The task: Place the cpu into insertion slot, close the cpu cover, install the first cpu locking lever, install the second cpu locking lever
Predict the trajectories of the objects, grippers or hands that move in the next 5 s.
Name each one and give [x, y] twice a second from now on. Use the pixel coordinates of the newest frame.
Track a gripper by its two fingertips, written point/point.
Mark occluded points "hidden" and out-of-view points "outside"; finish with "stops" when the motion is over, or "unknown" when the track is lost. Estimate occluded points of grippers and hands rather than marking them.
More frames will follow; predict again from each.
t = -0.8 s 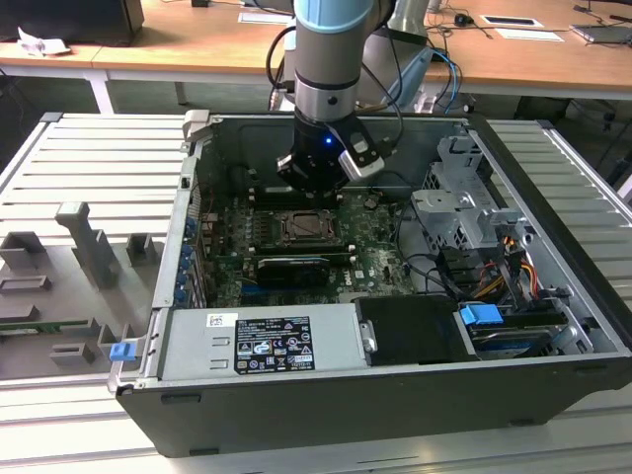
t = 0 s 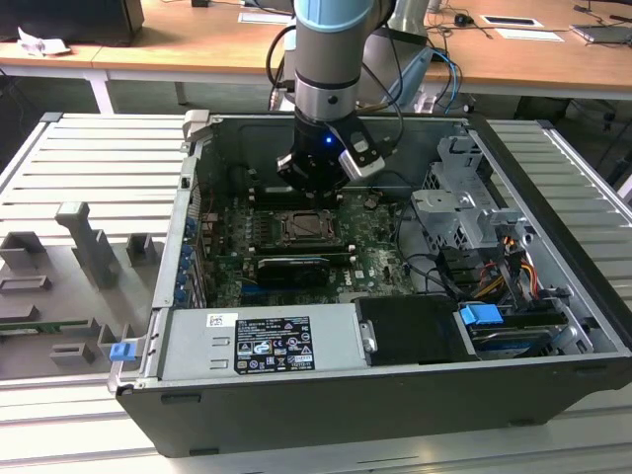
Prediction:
gripper: [317, 209]/[317, 210] [317, 209]/[317, 209] [318, 212]/[317, 212] [318, 211]/[317, 211] [318, 210]/[318, 210] [319, 213]/[318, 213] [319, 210]/[319, 210] [320, 221]/[319, 221] [319, 229]/[319, 229] [310, 234]/[309, 234] [298, 241]/[298, 241]

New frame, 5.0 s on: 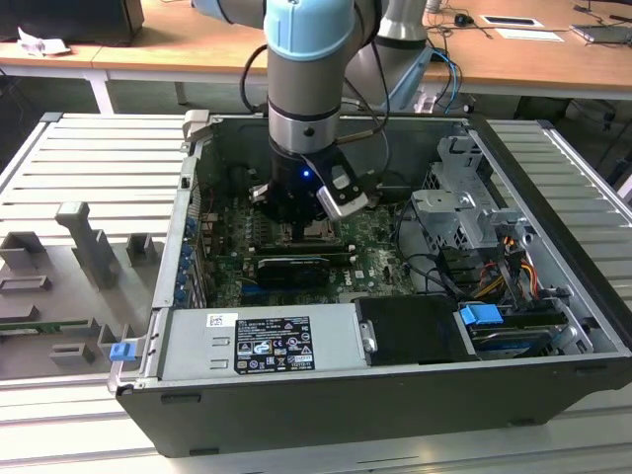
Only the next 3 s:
gripper: [298, 241]/[298, 241] [291, 243]/[291, 243] [287, 244]/[287, 244] [286, 246]/[286, 246] [281, 247]/[281, 247] [280, 246]/[279, 246] [279, 238]/[279, 238]

